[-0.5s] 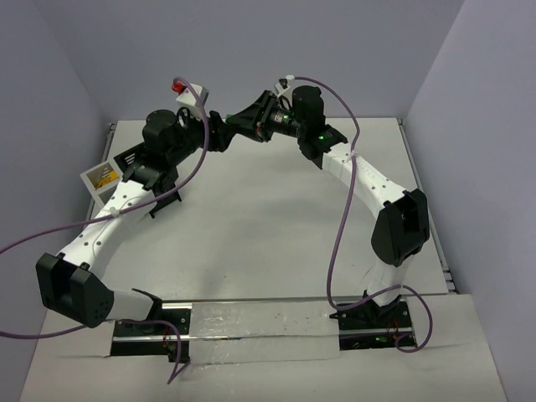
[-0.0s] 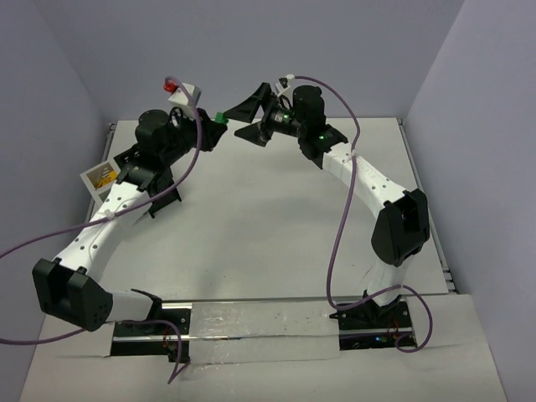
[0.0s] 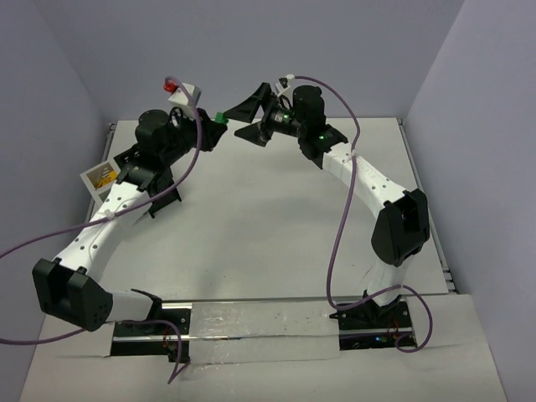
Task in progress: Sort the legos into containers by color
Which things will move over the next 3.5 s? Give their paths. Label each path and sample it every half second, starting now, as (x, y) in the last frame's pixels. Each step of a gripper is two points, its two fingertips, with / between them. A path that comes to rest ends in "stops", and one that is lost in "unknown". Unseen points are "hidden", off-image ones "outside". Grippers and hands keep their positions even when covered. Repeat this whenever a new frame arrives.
green lego brick: (221, 118) (181, 145) (141, 172) (109, 194) (113, 195) (117, 198) (117, 201) hidden
robot's left gripper: (220, 124)/(225, 125) (114, 163)/(119, 162) (104, 192)/(108, 190) (109, 191)/(114, 190) (112, 191)/(117, 190) (102, 194)/(128, 190) (121, 116)/(150, 122) (193, 140)/(217, 144)
robot's right gripper: (225, 114)/(235, 131) (257, 117)/(275, 123) (270, 136)/(290, 129) (282, 142)/(304, 135) (284, 142)/(305, 135) (284, 141)/(306, 134) (295, 133)/(319, 125) (308, 136)/(334, 130)

